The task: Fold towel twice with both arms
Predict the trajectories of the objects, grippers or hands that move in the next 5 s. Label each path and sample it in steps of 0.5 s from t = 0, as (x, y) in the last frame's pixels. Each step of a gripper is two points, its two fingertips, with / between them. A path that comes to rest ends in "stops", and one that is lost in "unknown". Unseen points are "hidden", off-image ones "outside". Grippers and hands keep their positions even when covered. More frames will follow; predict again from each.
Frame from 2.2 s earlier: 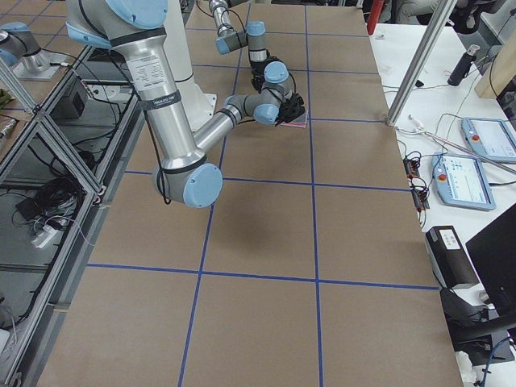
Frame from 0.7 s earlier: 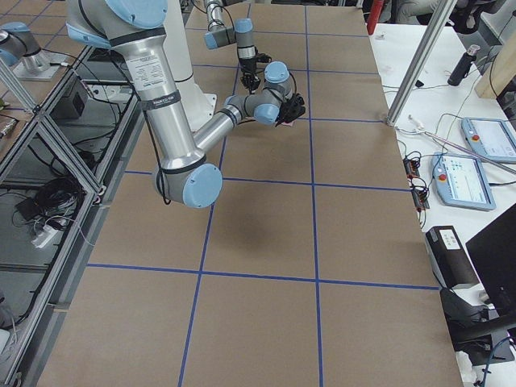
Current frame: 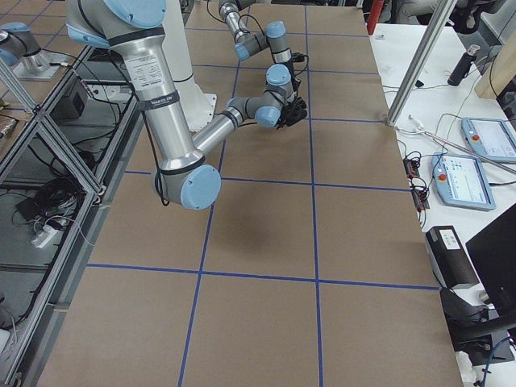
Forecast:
grey and pink towel: (281, 115) (285, 116) (290, 116) (291, 116) stops
robot's left gripper: (293, 99)/(293, 99) (305, 103)/(305, 103) (308, 103)/(309, 103) (309, 100)/(316, 100) (309, 91)/(324, 91) (311, 88)/(326, 87) stops
robot's right gripper: (299, 115)/(282, 125) (300, 117)/(282, 127) (299, 117)/(282, 127) (300, 116)/(283, 126) (309, 115)/(293, 125) (312, 115)/(298, 126) (307, 112)/(296, 121) (309, 113)/(300, 122) (309, 117)/(300, 125) (309, 118)/(301, 125) (306, 120)/(304, 122)

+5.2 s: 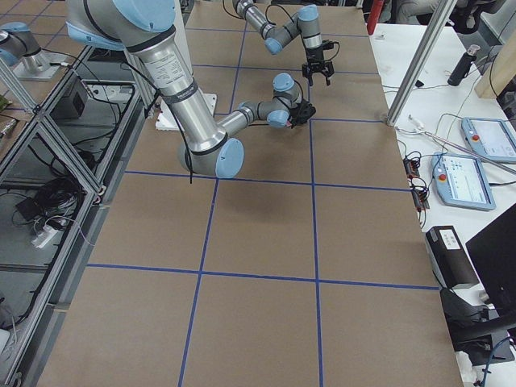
robot's right gripper: (305, 120)/(305, 120) (302, 115)/(302, 115) (295, 114)/(295, 114) (290, 118)/(290, 118) (297, 120)/(297, 120) (298, 121)/(298, 121) (298, 111)/(291, 117) (295, 110)/(281, 121) (297, 113)/(284, 122) (295, 115)/(284, 123) (291, 118)/(288, 120)

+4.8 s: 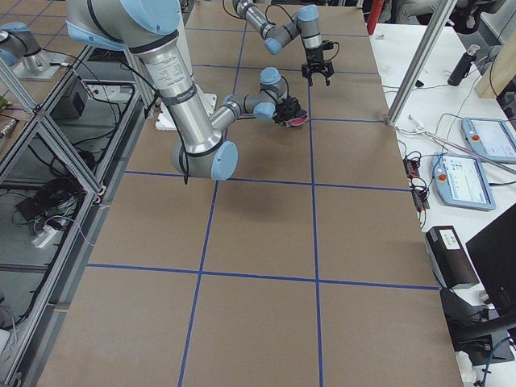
robot's left gripper: (312, 85)/(328, 84) (312, 85)/(328, 84) (312, 85)/(328, 84) (312, 85)/(328, 84) (311, 85)/(327, 85) (311, 85)/(327, 85) (311, 86)/(327, 85) (305, 77)/(317, 78) (296, 57)/(301, 62) (293, 33)/(291, 42) (289, 12)/(285, 20)
robot's right gripper: (294, 116)/(285, 123) (289, 118)/(289, 118) (293, 114)/(293, 114) (297, 116)/(297, 116) (299, 119)/(298, 120) (308, 119)/(299, 127) (314, 114)/(300, 126) (319, 118)/(306, 132) (323, 146)/(315, 164) (319, 191)/(318, 213) (309, 221)/(314, 245)

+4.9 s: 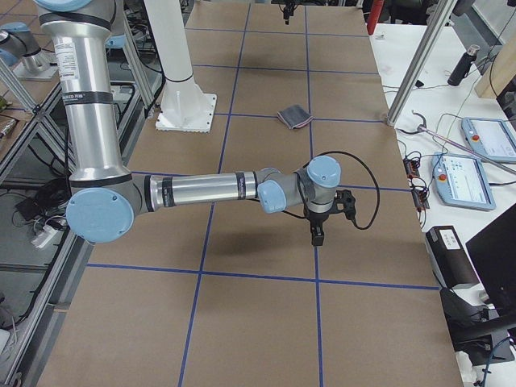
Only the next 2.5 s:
robot's left gripper: (290, 16)/(286, 24) (287, 3)/(285, 9) outside/(285, 4) outside/(282, 0) stops
robot's right gripper: (311, 217)/(315, 241) (305, 223)/(310, 248) (291, 224)/(294, 250) (282, 226)/(285, 252) (277, 226)/(279, 253) (277, 227)/(280, 254)

